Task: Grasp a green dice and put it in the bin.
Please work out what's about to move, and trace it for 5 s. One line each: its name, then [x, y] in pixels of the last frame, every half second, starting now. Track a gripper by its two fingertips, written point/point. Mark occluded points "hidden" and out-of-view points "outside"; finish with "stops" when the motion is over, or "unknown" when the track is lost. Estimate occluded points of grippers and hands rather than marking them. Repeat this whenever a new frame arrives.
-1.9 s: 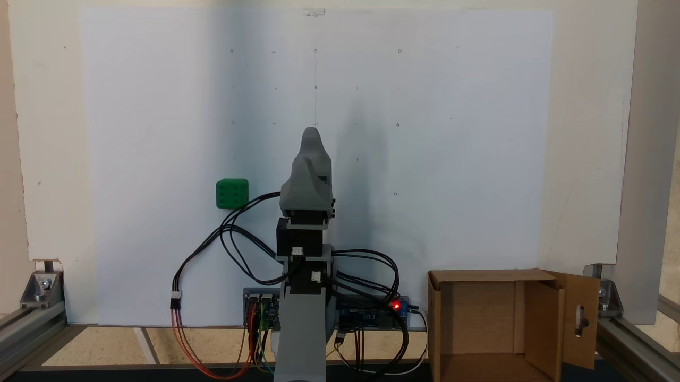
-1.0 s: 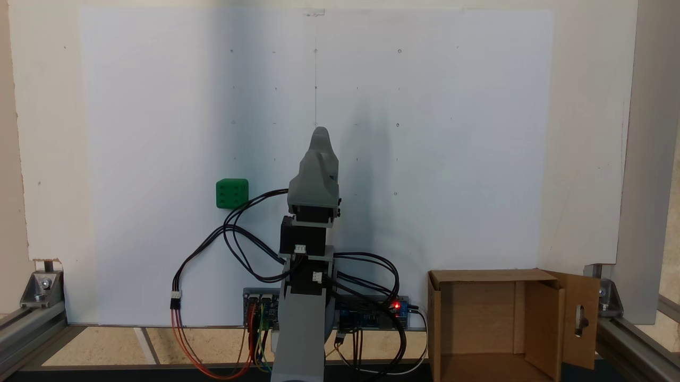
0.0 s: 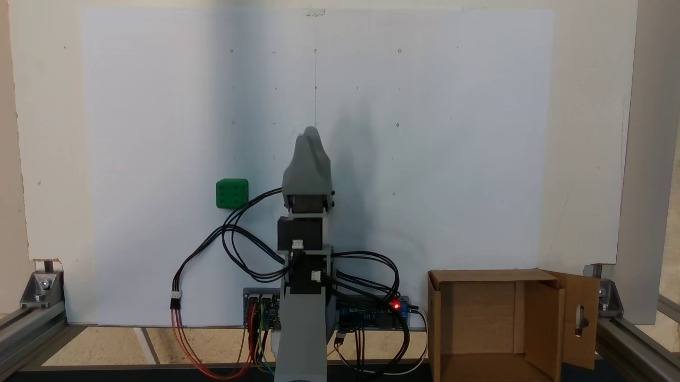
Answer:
grey robot gripper: [311, 128]/[302, 135] [307, 95]/[306, 86] [272, 133]/[270, 112] [237, 170]/[233, 137] [217, 193]/[214, 154] [222, 197]/[219, 156] [226, 201]/[225, 159] [228, 204]/[230, 162] [228, 208]/[234, 168] stops

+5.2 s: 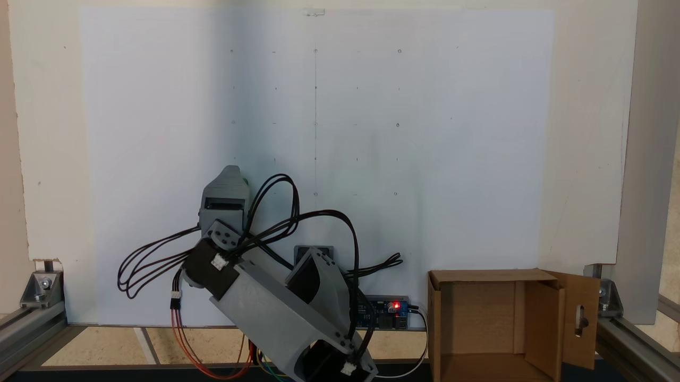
green dice: hidden hidden hidden hidden hidden hidden hidden [272, 161] [425, 161] [509, 308] [487, 332]
grey robot gripper: [229, 211]/[233, 167] [229, 209]/[234, 163] [229, 208]/[234, 161] [228, 208]/[235, 160] [228, 208]/[238, 165] [228, 208]/[238, 179] [235, 209]/[246, 175] [270, 176]/[280, 141] [419, 179]/[448, 151] [496, 325]/[529, 320] [476, 344]/[508, 337]

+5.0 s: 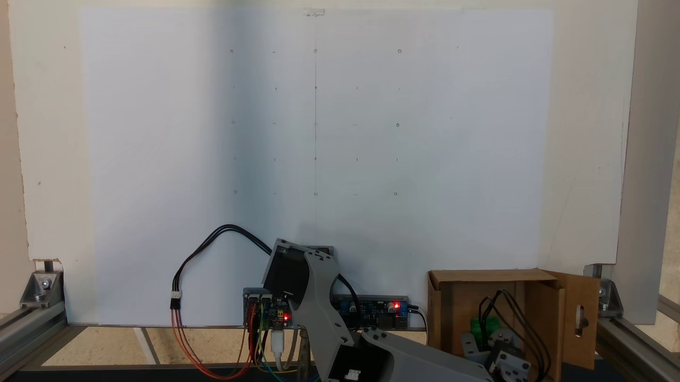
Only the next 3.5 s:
green dice: [487, 332] [503, 321] stops
grey robot gripper: [476, 344]/[508, 337] [490, 336]/[549, 333] [552, 218]/[600, 181] [343, 111]/[346, 100] [306, 100]/[304, 92] [309, 112]/[304, 113] [311, 122]/[306, 140] [312, 131]/[308, 162]

